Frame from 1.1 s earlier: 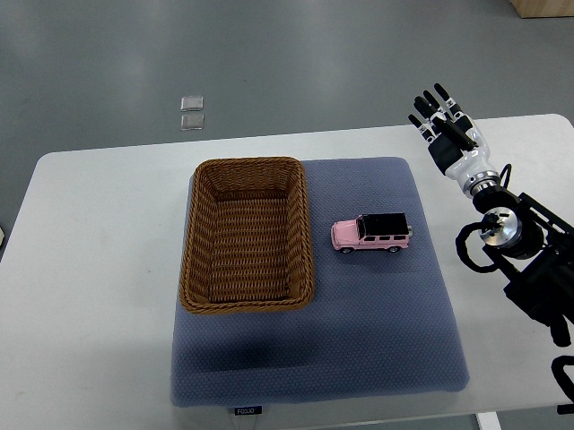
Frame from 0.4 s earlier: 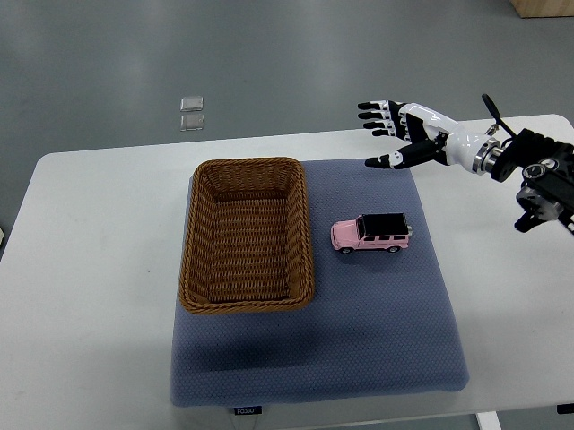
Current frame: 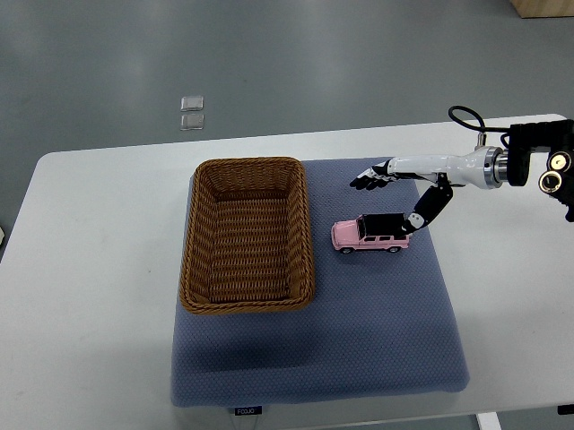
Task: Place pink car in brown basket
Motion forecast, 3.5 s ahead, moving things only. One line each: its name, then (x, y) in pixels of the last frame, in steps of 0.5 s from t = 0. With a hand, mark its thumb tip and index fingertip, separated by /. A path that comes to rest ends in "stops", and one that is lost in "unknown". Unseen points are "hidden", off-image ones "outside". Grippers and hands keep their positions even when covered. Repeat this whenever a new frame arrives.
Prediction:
pink toy car: (371, 233) (372, 233) (374, 233) (352, 223) (301, 201) (264, 202) (245, 232) (247, 238)
black and white robot hand: (403, 230)/(356, 186) (390, 246)/(355, 205) (392, 246)/(366, 214) (372, 237)/(349, 209) (323, 214)/(300, 185) (287, 214)/(263, 185) (267, 241)/(242, 213) (272, 242)/(235, 195)

